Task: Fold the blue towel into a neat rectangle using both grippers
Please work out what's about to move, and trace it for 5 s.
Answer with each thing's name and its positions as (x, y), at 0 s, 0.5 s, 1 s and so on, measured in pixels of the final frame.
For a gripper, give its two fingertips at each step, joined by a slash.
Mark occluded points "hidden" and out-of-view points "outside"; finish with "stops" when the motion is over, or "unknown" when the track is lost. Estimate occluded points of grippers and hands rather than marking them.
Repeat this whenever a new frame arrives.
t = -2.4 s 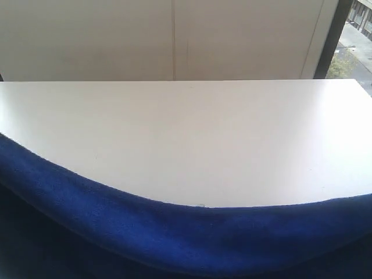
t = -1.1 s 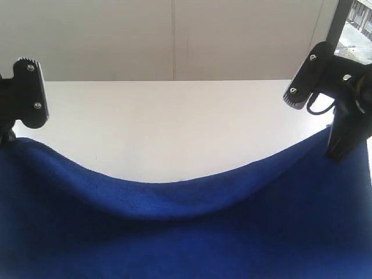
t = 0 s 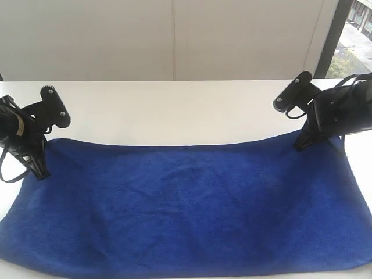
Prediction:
robot's left gripper: (46, 142)/(47, 144) (50, 146)/(53, 151) (31, 115)/(50, 142) (2, 115)/(5, 116) (18, 192)/(20, 192) (7, 201)/(9, 201) outside outside outside (33, 178)/(35, 177) (22, 209)/(24, 209)
robot's right gripper: (325, 119)/(325, 119) (316, 137)/(333, 121) (327, 103)/(360, 87) (333, 69)/(341, 67) (187, 165)/(187, 165) (106, 210)/(107, 210) (106, 203)/(106, 202) (106, 201)/(106, 201) (106, 200)/(106, 200) (106, 209)/(106, 209) (114, 216)/(114, 216)

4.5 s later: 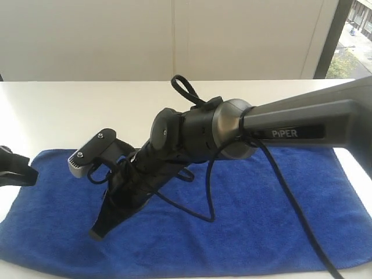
blue towel: (188, 209) (192, 207) (195, 205) (196, 204) (196, 204) (205, 202) (214, 201) (221, 201) stops
robot's left gripper: (33, 178)/(35, 177) (22, 209)/(24, 209) (16, 209)/(18, 209) (14, 205)/(17, 205) (14, 205)/(17, 205) (14, 204)/(17, 204) (13, 202)/(16, 202) (29, 190)/(33, 188) (48, 189)/(67, 173) (61, 205)/(80, 190) (70, 206)/(89, 191)
robot's right gripper: (106, 209)/(106, 209) (114, 216)/(114, 216) (131, 197)/(131, 197) (101, 224)/(104, 212) (61, 256)/(67, 231) (66, 237)/(66, 236) (113, 172)/(114, 171) (106, 188)/(122, 168) (140, 143)/(154, 126) (170, 162)/(182, 148) (172, 171)/(184, 157)

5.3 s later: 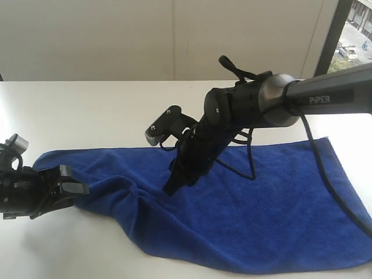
blue towel: (221, 201) (221, 201) (221, 201) (221, 201) (217, 201) (209, 202) (196, 213) stops
robot's left gripper: (74, 205)/(91, 189) (82, 193)/(98, 177) (87, 201)/(103, 186) (94, 188)/(109, 174) (101, 181)/(103, 180) (54, 223)/(57, 221) outside outside outside/(13, 210) (43, 188)/(45, 187) (47, 176)/(49, 176)
robot's right gripper: (174, 180)/(185, 166) (174, 185)/(186, 172) (174, 186)/(186, 173) (174, 186)/(185, 173) (174, 185)/(185, 172) (174, 184)/(185, 171) (174, 185)/(185, 172) (174, 185)/(185, 172) (171, 159)/(183, 145) (121, 208)/(123, 204) (94, 240)/(95, 237)

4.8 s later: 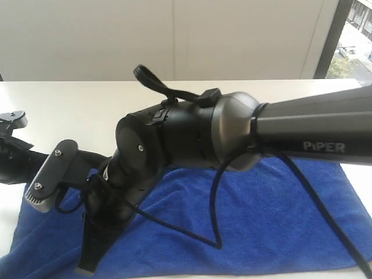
blue towel: (196, 213) (192, 212) (188, 211) (186, 211) (186, 211) (186, 211) (186, 211) (186, 211) (184, 210) stops
robot's left gripper: (47, 179)/(49, 178) (45, 173)/(47, 173) (40, 168)/(42, 168) (39, 168)/(41, 167) (33, 133)/(35, 133) (18, 202)/(20, 202) (26, 175)/(28, 175) (37, 173)/(39, 173) (37, 170)/(39, 170) (37, 167)/(39, 167) (39, 165)/(41, 165)
robot's right gripper: (93, 224)/(94, 222) (88, 259)/(89, 257) (89, 268)/(90, 266) (92, 274)/(92, 272) (80, 231)/(80, 230) (221, 133)/(221, 133) (278, 126)/(278, 126) (285, 137)/(285, 137) (302, 143)/(302, 143) (311, 143)/(311, 143) (317, 144)/(317, 144)

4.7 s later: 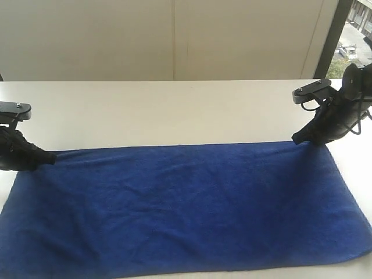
robot's left gripper: (39, 165)/(40, 165) (39, 164)/(41, 164) (41, 148)/(43, 148) (42, 154)/(44, 154) (41, 152)/(43, 152) (42, 151)/(43, 151) (36, 134)/(38, 134) (9, 233)/(11, 232) (1, 262)/(3, 262) outside outside
robot's right gripper: (317, 144)/(317, 144) (317, 144)/(317, 144) (318, 144)/(318, 144) (318, 144)/(318, 144) (320, 144)/(320, 144) (320, 138)/(320, 138) (330, 121)/(330, 121) (338, 220)/(338, 220) (353, 234)/(353, 234) (352, 238)/(352, 238) (354, 233)/(354, 232)

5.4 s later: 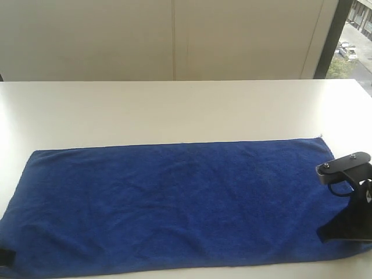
blue towel: (184, 205) (184, 205) (187, 207) (189, 208) (189, 208) (188, 209) (188, 210) (190, 211) (192, 213) stops
robot's left gripper: outside outside outside outside/(0, 264) outside outside outside outside outside outside outside
robot's right gripper: (353, 237)/(353, 237) (355, 240)/(355, 240) (370, 250)/(370, 250) outside outside outside outside outside outside outside outside

